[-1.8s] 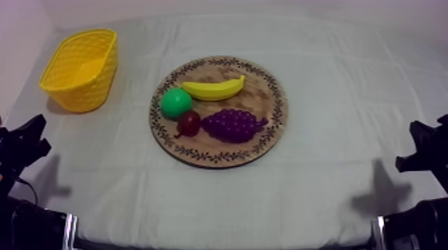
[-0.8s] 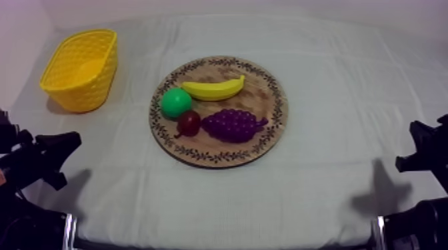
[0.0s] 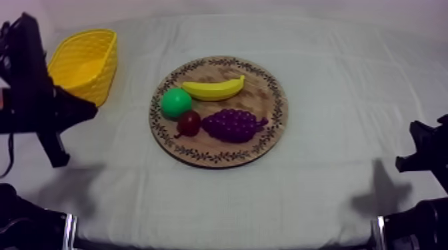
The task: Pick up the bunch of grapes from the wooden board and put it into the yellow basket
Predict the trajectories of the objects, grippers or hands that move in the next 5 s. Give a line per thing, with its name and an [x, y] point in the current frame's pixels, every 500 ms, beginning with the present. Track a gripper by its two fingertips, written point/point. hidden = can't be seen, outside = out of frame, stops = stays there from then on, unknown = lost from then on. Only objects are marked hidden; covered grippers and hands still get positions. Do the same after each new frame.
purple bunch of grapes: [234, 125] [234, 125] [234, 125] [234, 125] [234, 125] [234, 125] [233, 124] [233, 124] [232, 117] [230, 106] [218, 91]
robot's left gripper: [91, 116]/[91, 116] [132, 89]/[132, 89] [205, 102]/[205, 102] [224, 99]/[228, 113] [216, 84]/[231, 133] [220, 93]/[236, 144] [222, 96]/[238, 141] [219, 99]/[234, 140] [223, 106]/[234, 136] [222, 101]/[234, 132] [210, 79]/[227, 114]

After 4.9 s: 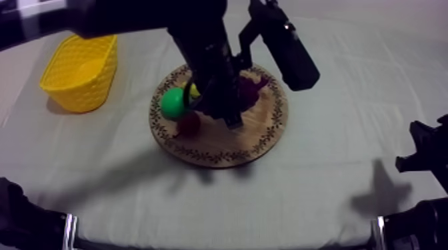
purple bunch of grapes: [229, 97] [173, 69] [117, 40] [76, 25] [64, 33] [78, 47] [84, 57] [85, 68] [86, 70] [88, 69] [90, 68]
robot's left gripper: [213, 83]/[229, 118] [176, 60]/[197, 91] [114, 27]/[137, 44] [50, 28]/[75, 35] [50, 34]/[75, 39] [68, 50]/[92, 55] [73, 59]/[96, 62] [70, 64]/[96, 67] [63, 66]/[96, 68] [56, 60]/[89, 60] [44, 54]/[74, 52]

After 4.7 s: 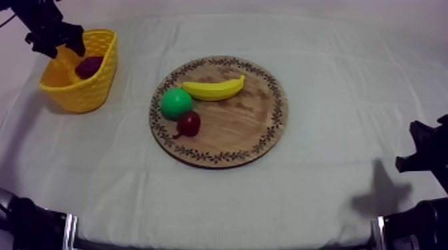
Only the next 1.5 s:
robot's left gripper: [53, 57]/[84, 57] [37, 56]/[66, 54] [27, 61]/[47, 60] [27, 77]/[34, 78]

